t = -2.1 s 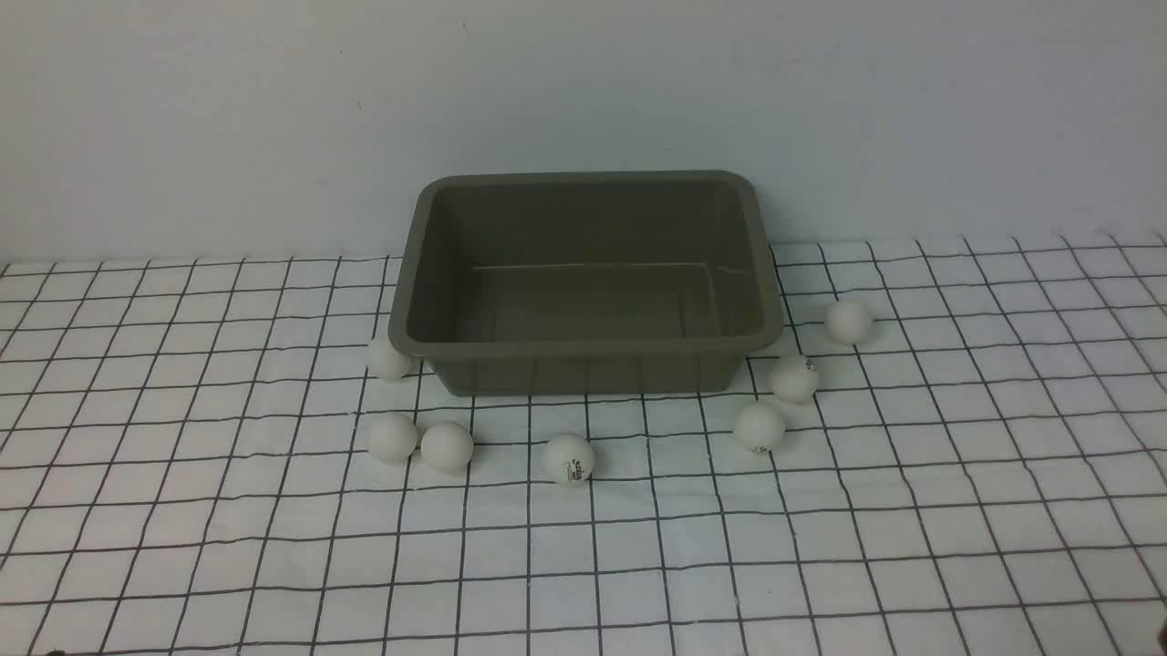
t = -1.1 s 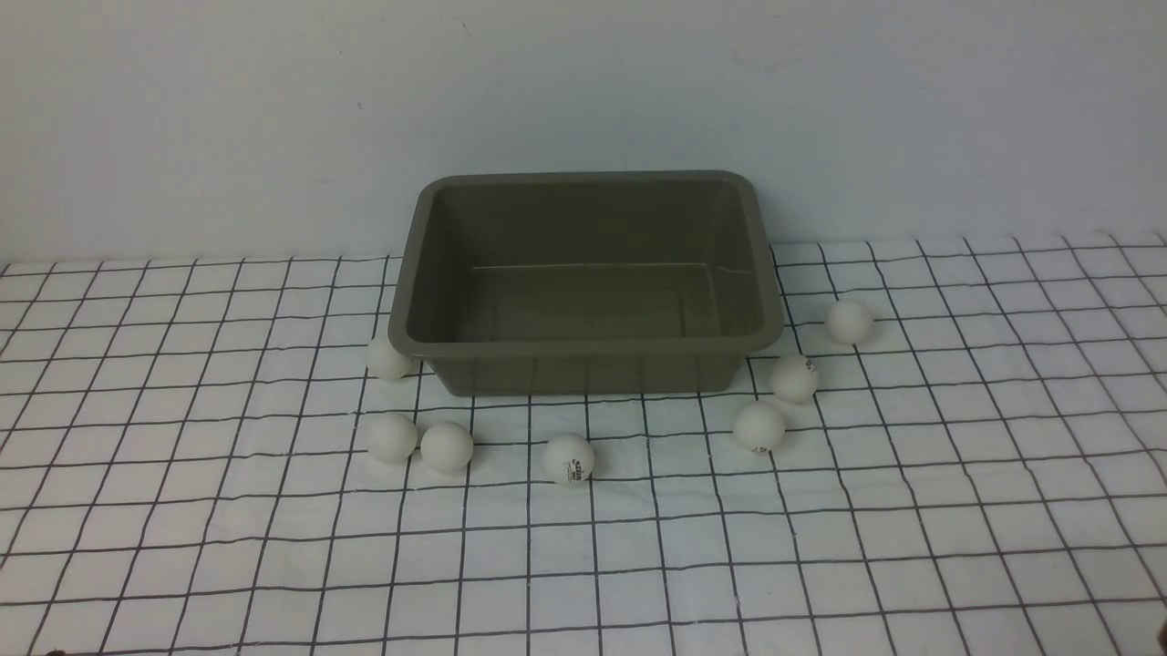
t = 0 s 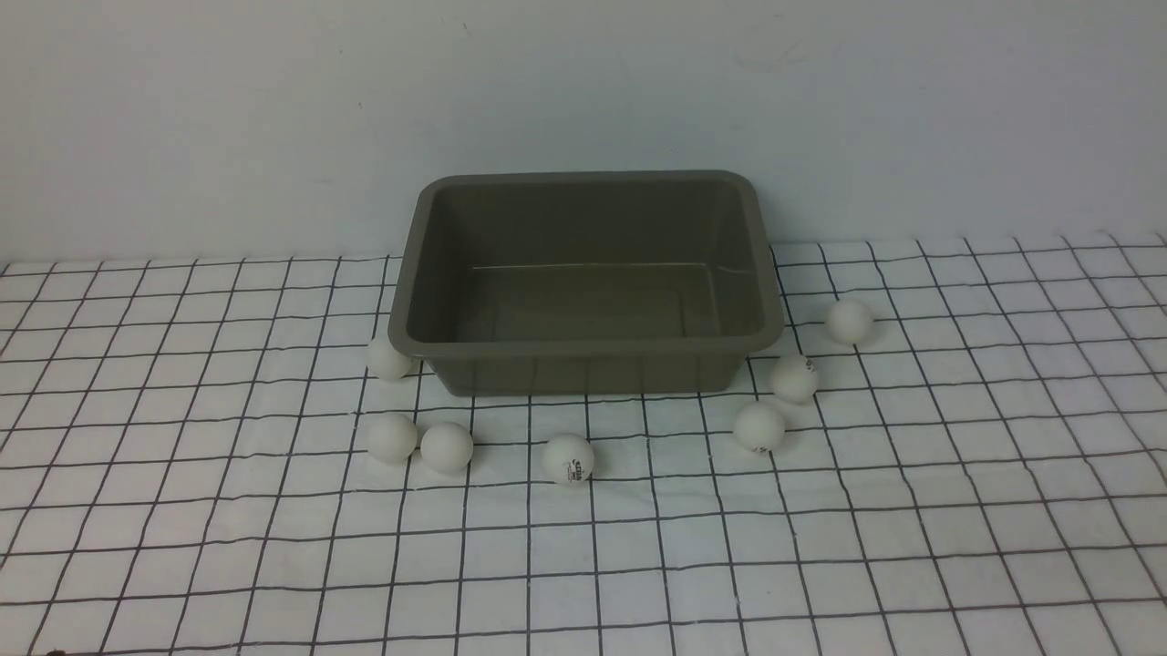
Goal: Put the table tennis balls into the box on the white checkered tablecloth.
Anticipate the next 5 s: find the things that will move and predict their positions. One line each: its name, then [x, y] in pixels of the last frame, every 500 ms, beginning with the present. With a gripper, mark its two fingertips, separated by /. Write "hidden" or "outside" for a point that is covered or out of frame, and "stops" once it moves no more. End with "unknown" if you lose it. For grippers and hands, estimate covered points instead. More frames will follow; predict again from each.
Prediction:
robot's right gripper: outside outside outside outside [1064, 352]/[1130, 322] [1001, 302]/[1060, 279] [904, 268]/[953, 258] [908, 259]/[951, 250] [867, 298]/[907, 286] [855, 319]/[893, 303] [833, 323]/[871, 306]

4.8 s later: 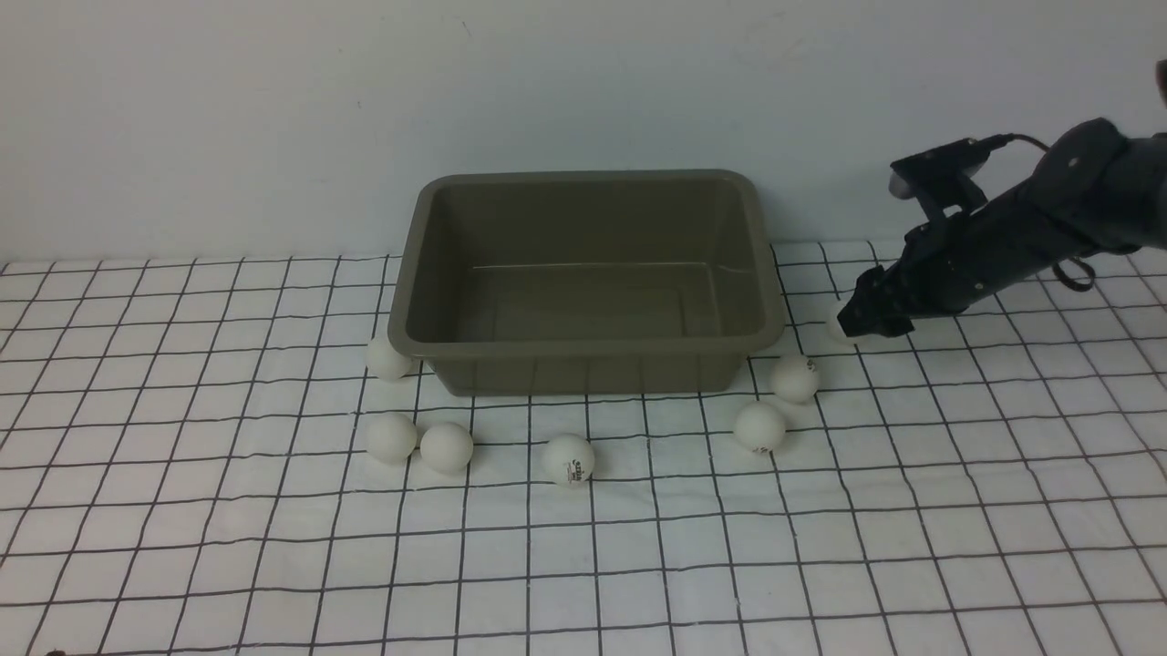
white table tennis ball: [850, 321] [850, 321] [850, 321] [850, 321] hidden hidden [691, 272] [696, 290] [695, 297] [698, 277] [700, 288]
robot's right gripper: [841, 326]/[879, 309] [831, 324]/[869, 307] [833, 319]/[869, 302] [829, 317]/[863, 303] [826, 329]/[859, 315] [832, 277]/[863, 261] [694, 241]/[720, 225] [675, 255]/[709, 227] [930, 133]/[961, 81] [970, 266]/[1002, 231] [901, 313]/[941, 292]

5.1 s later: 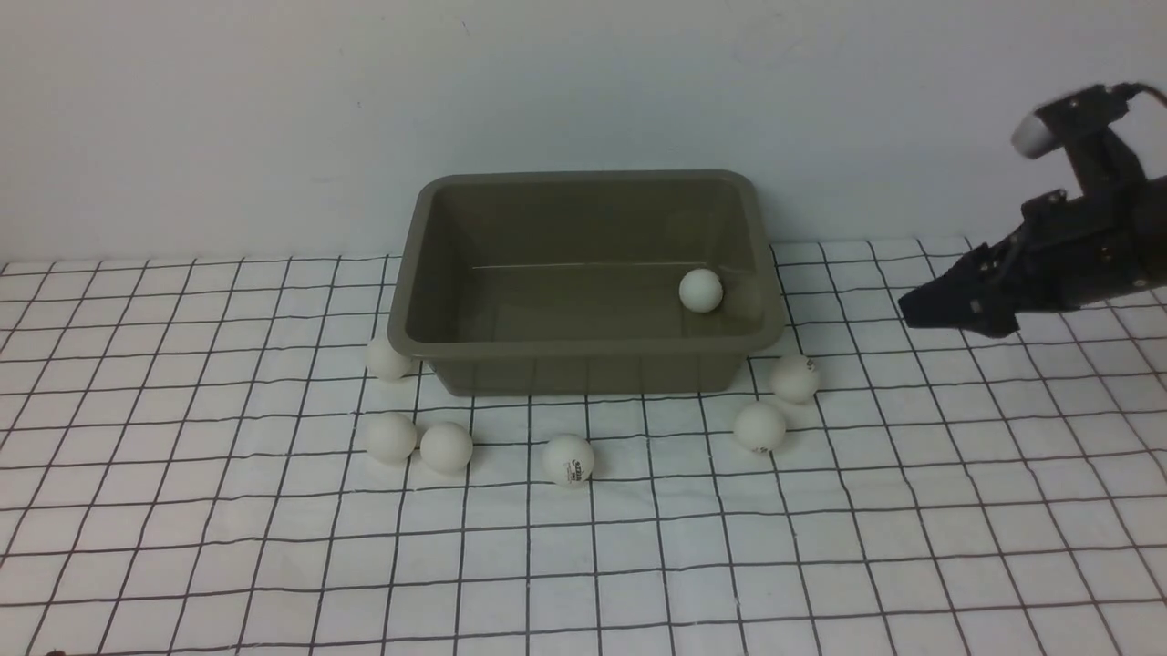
white table tennis ball: [795, 379] [795, 379] [795, 379] [795, 379] [795, 379] hidden [766, 250] [719, 313] [705, 326] stops
robot's right gripper: [887, 326]/[928, 306] [787, 368]/[825, 346] [793, 363]/[829, 342] [788, 388]/[823, 368] [780, 380]/[810, 364] [812, 339]/[838, 325] [763, 251]/[786, 232] [706, 277]/[732, 257] [828, 194]/[864, 159] [948, 222]/[987, 178] [843, 367]/[884, 332]

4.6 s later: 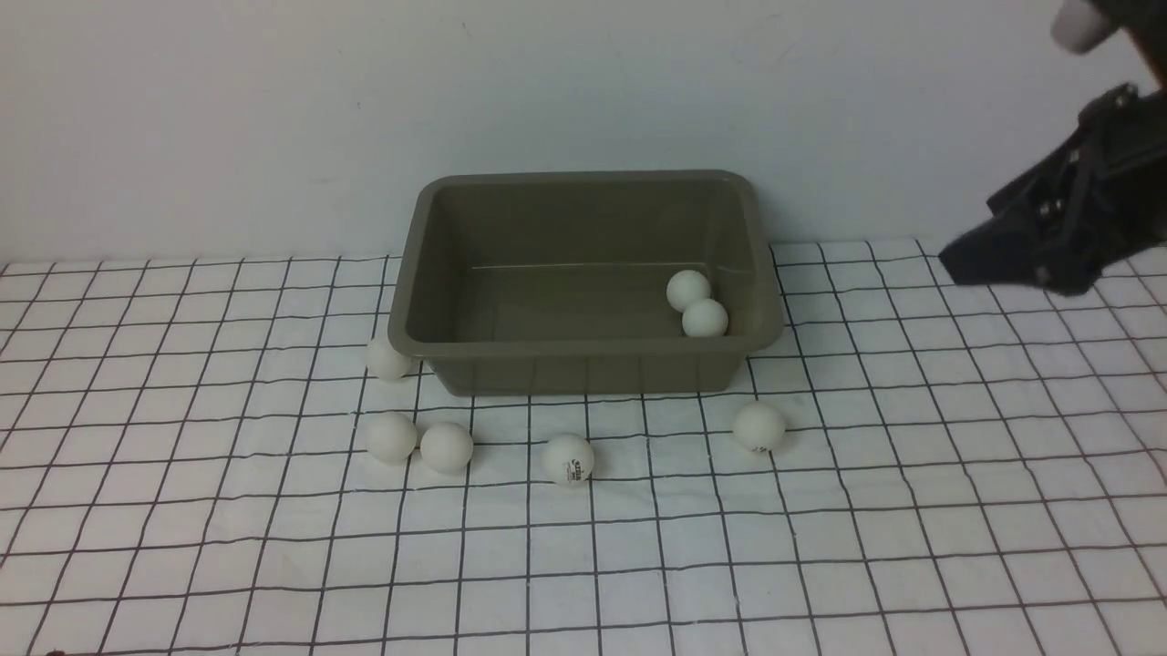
white table tennis ball: [689, 292] [689, 292] [689, 292] [689, 292] [689, 292] [689, 292] [689, 292] [689, 292] [689, 292] [690, 286] [695, 263]
white table tennis ball: [760, 428] [760, 428] [760, 428] [760, 428] hidden hidden [760, 428] [815, 341] [768, 248] [674, 266] [612, 359]
robot's right gripper: [950, 272]/[989, 229] [829, 370]/[871, 337] [776, 411]/[821, 388] [754, 430]/[799, 411] [740, 417]/[784, 401] [739, 436]/[782, 420] [742, 443]/[775, 430] [802, 364]/[837, 345] [753, 248]/[787, 227] [666, 276]/[691, 260] [813, 65]/[862, 31]

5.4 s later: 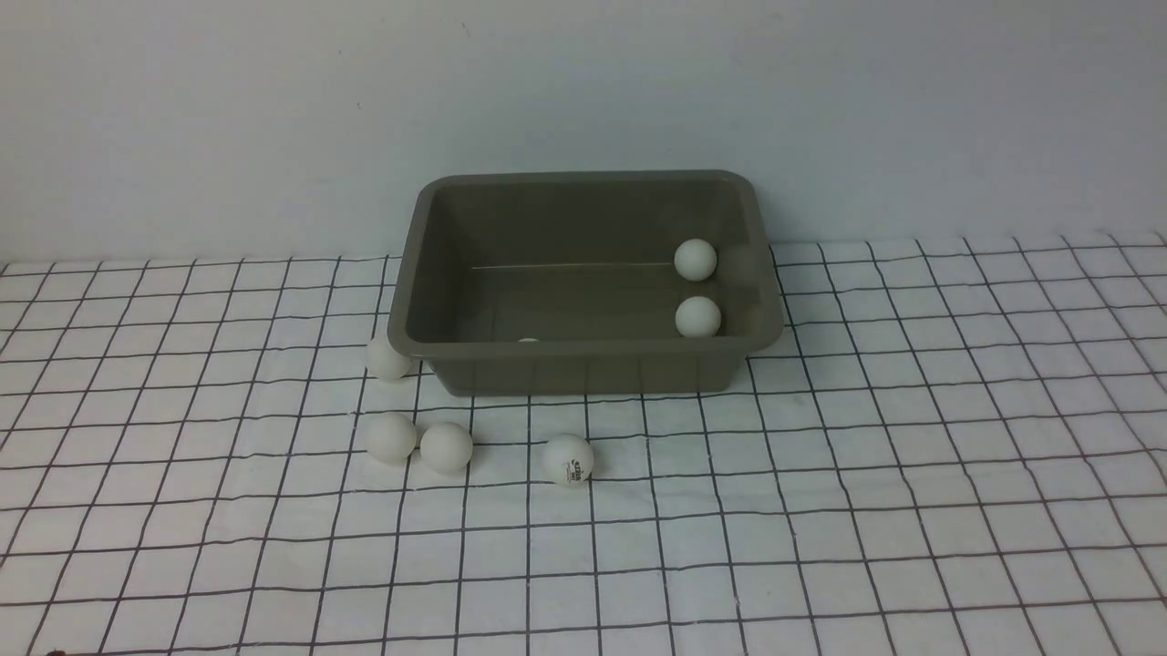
white table tennis ball: [698, 317] [694, 296] [691, 294] [691, 310] stops

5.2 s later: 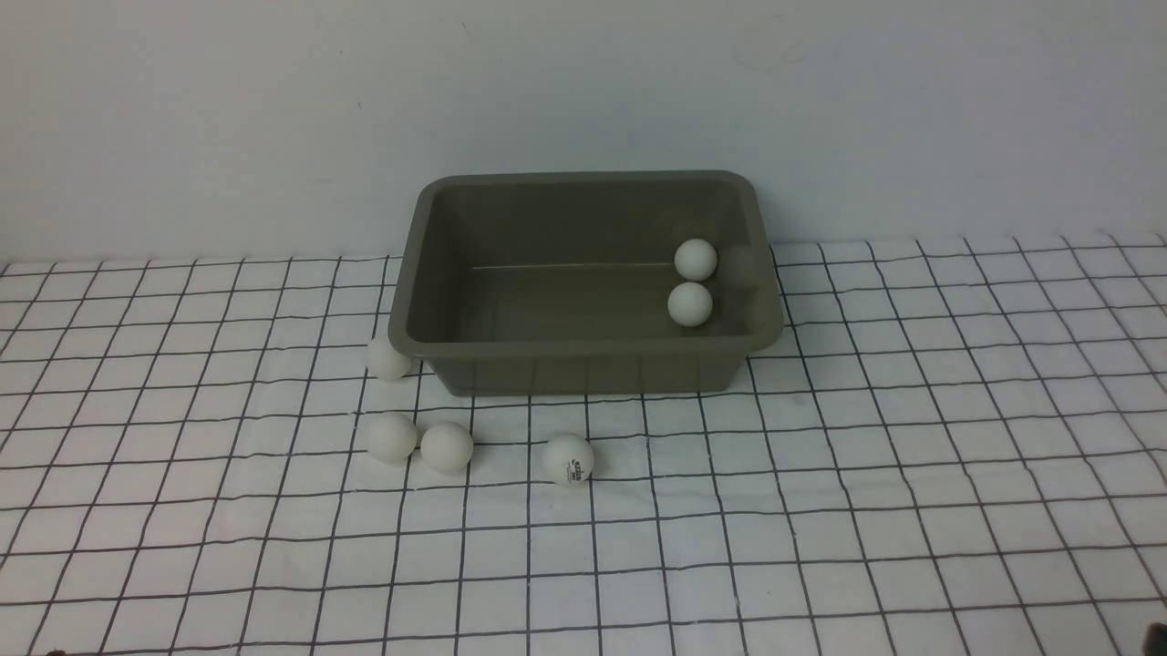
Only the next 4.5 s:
robot's left gripper: outside outside outside outside outside [12, 630]/[63, 615] outside outside/[13, 357] [246, 212]/[281, 247] [230, 221]/[252, 263]

